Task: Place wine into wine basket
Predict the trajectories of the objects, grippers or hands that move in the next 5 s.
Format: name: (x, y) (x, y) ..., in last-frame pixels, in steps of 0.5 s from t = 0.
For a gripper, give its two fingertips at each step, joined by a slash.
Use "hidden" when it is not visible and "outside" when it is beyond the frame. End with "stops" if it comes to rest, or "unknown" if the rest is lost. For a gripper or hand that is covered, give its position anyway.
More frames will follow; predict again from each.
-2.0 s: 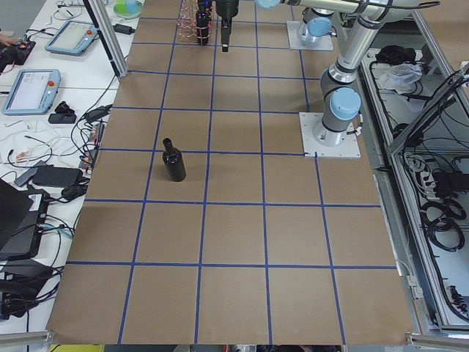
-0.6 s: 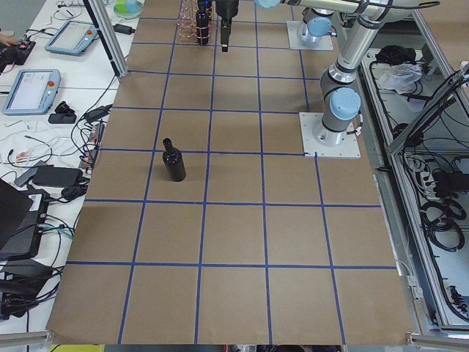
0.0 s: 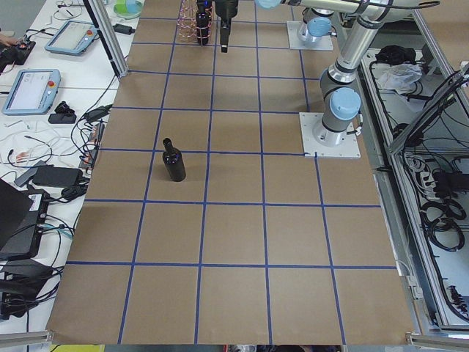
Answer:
robot's left gripper: (224, 52)/(226, 38) (222, 54)/(224, 40) (214, 63)/(216, 48) (202, 76)/(206, 60) (191, 97)/(196, 78) (185, 119)/(190, 98) (174, 138)/(179, 117) (169, 151)/(171, 130) (167, 154)/(168, 133) (167, 156)/(167, 135) (169, 157)/(169, 138)

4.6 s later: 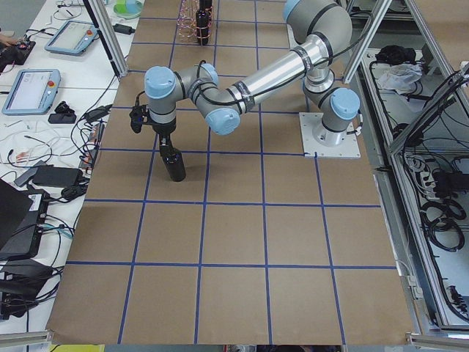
dark wine bottle: (174, 162) (174, 162) (173, 161) (174, 154) (181, 121) (192, 95) (208, 78) (218, 77) (227, 76) stops
robot's left gripper: (167, 156)/(167, 136) (169, 156)/(170, 141) (171, 154)/(172, 147) (170, 146)/(171, 139) (175, 108)/(176, 102) (190, 79)/(190, 73) (207, 64)/(208, 58) (219, 61)/(220, 55) (224, 64)/(224, 59) stops

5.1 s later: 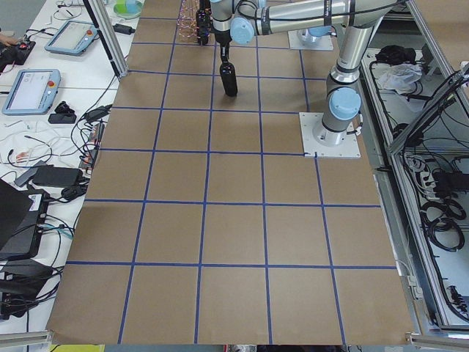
robot's left gripper: (226, 65)/(227, 60) (227, 66)/(227, 61) (226, 67)/(227, 53) (219, 52)/(219, 37) (207, 55)/(205, 40) (203, 76)/(203, 60) (205, 78)/(205, 62) (205, 83)/(206, 67) stops
robot's right gripper: outside outside outside outside outside (223, 4)/outside (226, 40)/(232, 28) (234, 59)/(236, 46) (236, 64)/(237, 52) (234, 62)/(234, 52) (232, 60)/(232, 52)

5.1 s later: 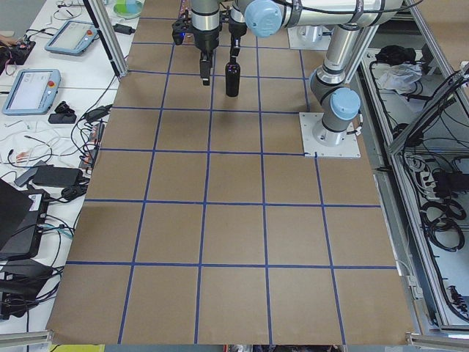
dark wine bottle: (232, 76) (231, 67) (230, 59) (227, 42) (224, 23) hidden hidden hidden hidden hidden hidden
robot's left gripper: (207, 85)/(209, 69) (207, 85)/(209, 69) (207, 85)/(209, 69) (207, 84)/(209, 67) (207, 71)/(210, 55) (210, 61)/(212, 46) stops
robot's right gripper: (232, 60)/(232, 52) (232, 59)/(232, 54) (229, 47)/(229, 43) (223, 14)/(224, 10) outside outside outside outside outside outside outside

